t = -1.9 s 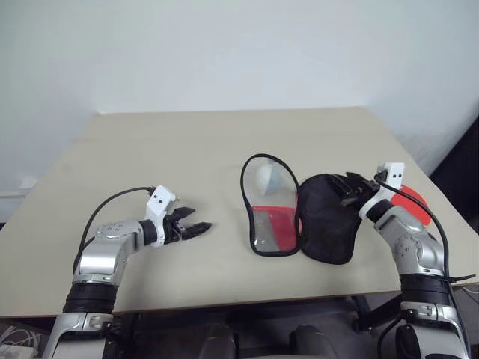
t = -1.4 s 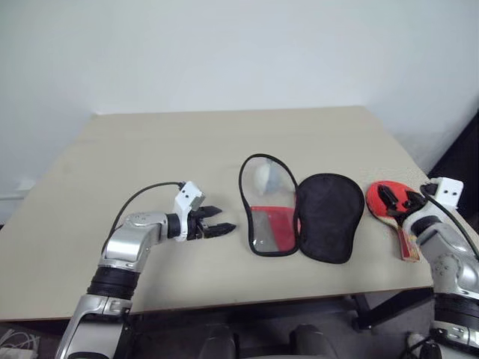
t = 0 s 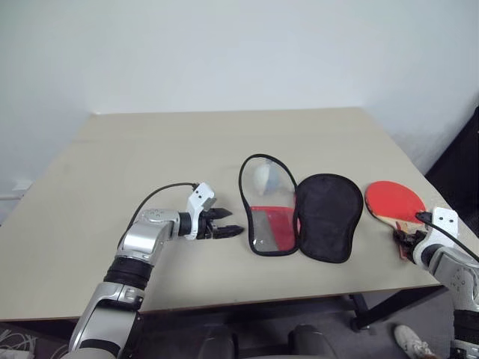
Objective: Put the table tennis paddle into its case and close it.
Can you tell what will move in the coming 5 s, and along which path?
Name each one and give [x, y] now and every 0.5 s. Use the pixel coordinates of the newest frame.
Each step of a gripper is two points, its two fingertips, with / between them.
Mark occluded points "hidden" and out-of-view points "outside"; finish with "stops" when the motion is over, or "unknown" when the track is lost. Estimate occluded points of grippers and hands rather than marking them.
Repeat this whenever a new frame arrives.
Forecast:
red table tennis paddle: [397, 212] [403, 190] [356, 181] [335, 195] [333, 203] [329, 209] [329, 209] [329, 209] [329, 209] [330, 210] [335, 211]
red and black paddle case: [301, 211] [301, 211] [301, 211] [301, 211] [301, 211] [301, 211] [301, 211] [324, 209] [331, 217] [332, 218] [336, 219]
left gripper: [245, 229]/[233, 213] [243, 230]/[231, 214] [244, 231]/[231, 215] [246, 231]/[233, 215] [247, 230]/[235, 215] [246, 230]/[235, 215] [249, 228]/[238, 212] [306, 225]/[293, 209] [299, 224]/[282, 217] [321, 231]/[312, 230] [325, 241]/[319, 242]
right gripper: [394, 233]/[408, 232] [394, 212]/[405, 211] [349, 205]/[361, 203] [331, 219]/[343, 216] [329, 228]/[341, 225] [322, 230]/[338, 230] [326, 182]/[337, 181] [372, 147]/[375, 138] [390, 163]/[395, 153] [389, 170]/[394, 161] [394, 175]/[400, 166]

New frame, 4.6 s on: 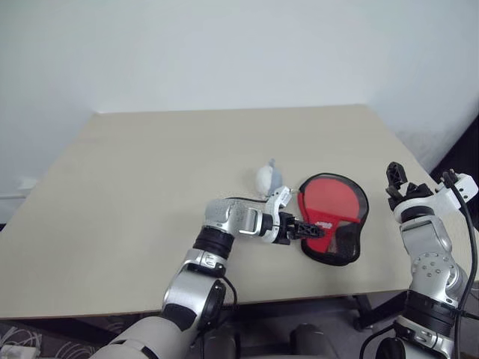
red table tennis paddle: [331, 210] [335, 211] [326, 214] [315, 224] [305, 234] [302, 236] [299, 234] [297, 235] stops
red and black paddle case: [332, 218] [336, 219] [327, 222] [317, 233] [306, 243] [302, 246] [299, 244] [297, 244] stops
blue and white plush keychain: [269, 179] [271, 181] [267, 182] [257, 190] [247, 197] [245, 198] stops
left gripper: [326, 233]/[318, 233] [324, 242]/[318, 244] [313, 247]/[307, 247] [300, 260]/[294, 261] [287, 273]/[282, 275] [282, 275]/[277, 277] [278, 270]/[273, 273] [279, 257]/[264, 266] [282, 230]/[265, 227] [299, 228]/[281, 213] [310, 247]/[293, 231]
right gripper: [388, 171]/[394, 162] [395, 176]/[401, 167] [395, 182]/[401, 173] [388, 185]/[394, 175] [381, 187]/[388, 178] [373, 194]/[379, 185] [372, 191]/[377, 182] [368, 191]/[373, 182] [365, 181]/[369, 171] [340, 168]/[348, 160] [298, 163]/[314, 156]

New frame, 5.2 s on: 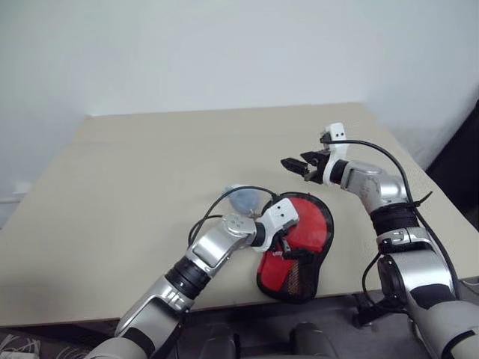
blue and white plush keychain: [243, 199] [241, 200] [242, 203] [250, 179] [288, 172] [325, 180] [353, 197] [352, 231] [348, 260] [341, 264] [334, 268]
right gripper: [281, 161]/[300, 155] [244, 190]/[259, 178] [237, 201]/[251, 190] [249, 175]/[257, 170] [288, 168]/[292, 163] [328, 179]/[330, 173] [357, 200]/[360, 194] [356, 233]/[359, 229] [350, 260]/[354, 258] [343, 263]/[348, 260] [337, 267]/[342, 263]

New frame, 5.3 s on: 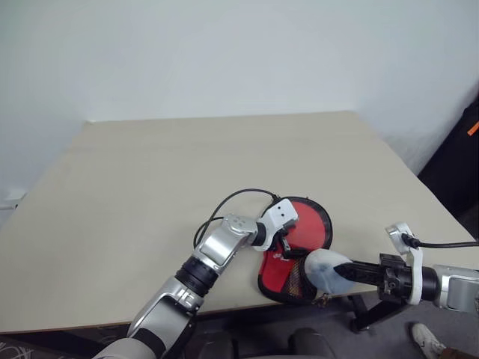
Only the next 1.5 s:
blue and white plush keychain: [330, 271] [322, 255] [323, 255] [344, 273]
left gripper: [311, 252]/[295, 236] [307, 251]/[292, 235] [302, 242]/[287, 224] [255, 212]/[238, 197]
right gripper: [333, 268]/[338, 265] [326, 252]/[332, 251] [329, 236]/[341, 233] [324, 195]/[337, 189]

